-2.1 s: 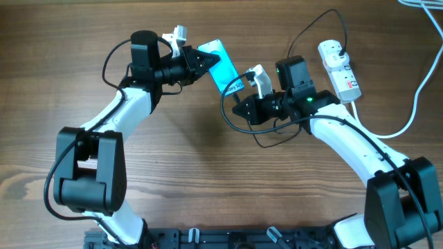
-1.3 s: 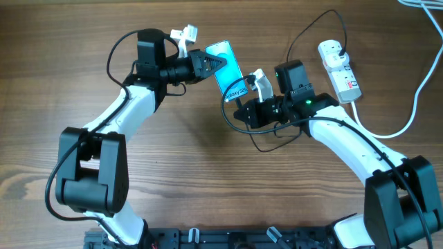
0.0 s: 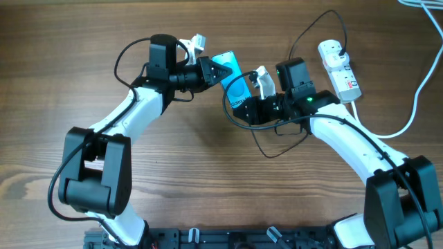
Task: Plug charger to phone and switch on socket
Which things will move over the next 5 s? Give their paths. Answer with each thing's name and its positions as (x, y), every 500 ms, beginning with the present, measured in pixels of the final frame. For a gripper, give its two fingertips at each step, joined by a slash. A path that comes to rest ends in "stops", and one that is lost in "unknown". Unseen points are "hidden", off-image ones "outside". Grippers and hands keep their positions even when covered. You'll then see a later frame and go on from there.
blue-screen Galaxy phone: (232, 79) (225, 91) (224, 97) (228, 100) (233, 107) (238, 111) (237, 113) (238, 113) (239, 113) (242, 113) (244, 113)
black charging cable connector: (244, 111) (236, 122) (231, 128) (229, 131) (231, 137) (237, 140) (235, 142) (236, 142) (238, 142) (241, 141) (242, 141)
robot's left gripper: (230, 72)/(230, 72) (213, 84)/(213, 84) (226, 102)/(226, 102) (228, 92)/(229, 92) (234, 100)/(235, 100) (240, 104)/(240, 104) (238, 107)/(243, 105) (234, 107)/(240, 104) (230, 106)/(238, 103) (213, 103)/(223, 98) (146, 95)/(182, 86)
robot's right gripper: (235, 112)/(242, 110) (242, 100)/(267, 96) (254, 107)/(280, 106) (265, 104)/(295, 105) stops

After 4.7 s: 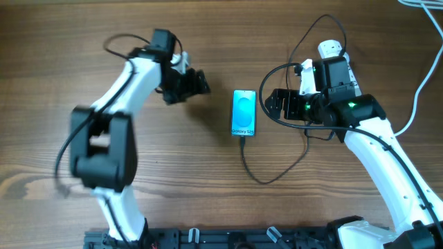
robot's left gripper: (186, 98)/(209, 90) (118, 107)/(159, 96) (56, 147)/(105, 131) (38, 95)/(98, 86) (16, 119)/(77, 104) (9, 184)/(72, 166) (22, 194)/(83, 177) (25, 197)/(85, 180) stops
robot's right gripper: (267, 103)/(297, 105) (267, 97)/(297, 102) (266, 96)/(296, 101) (268, 101)/(298, 107) (321, 96)/(321, 96) (334, 87)/(335, 88) (352, 69)/(352, 69) (352, 61)/(352, 61) (348, 65)/(348, 66) stops

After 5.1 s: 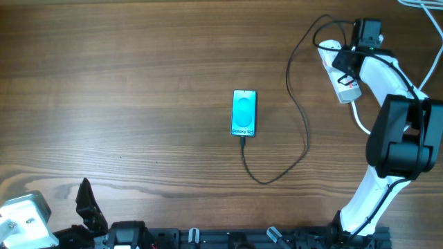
robot's left gripper: (25, 197)/(85, 180) (25, 197)/(85, 180) (25, 197)/(85, 180) (25, 197)/(85, 180) (24, 203)/(84, 186) (16, 244)/(78, 224) (29, 223)/(89, 209) (87, 133)/(134, 133) (115, 170)/(154, 169) stops
robot's right gripper: (350, 64)/(350, 64) (349, 65)/(349, 65) (348, 66)/(348, 66) (347, 66)/(347, 66) (340, 72)/(340, 72) (353, 58)/(354, 58) (398, 48)/(399, 48) (439, 99)/(439, 99) (385, 110)/(432, 121) (368, 125)/(420, 130) (336, 116)/(381, 111)

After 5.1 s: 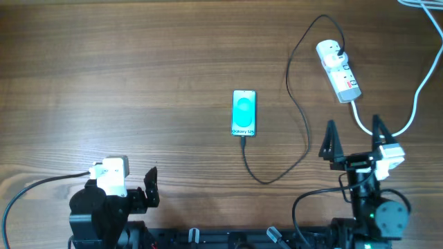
robot's left gripper: (116, 172)/(154, 171) (116, 172)/(154, 171) (116, 172)/(154, 171) (116, 172)/(154, 171) (116, 172)/(154, 171) (117, 172)/(155, 171) (114, 135)/(155, 139) (125, 131)/(161, 134) (120, 132)/(157, 133) (116, 133)/(153, 133) (116, 133)/(153, 133)
robot's right gripper: (331, 120)/(373, 116) (333, 123)/(369, 128) stops

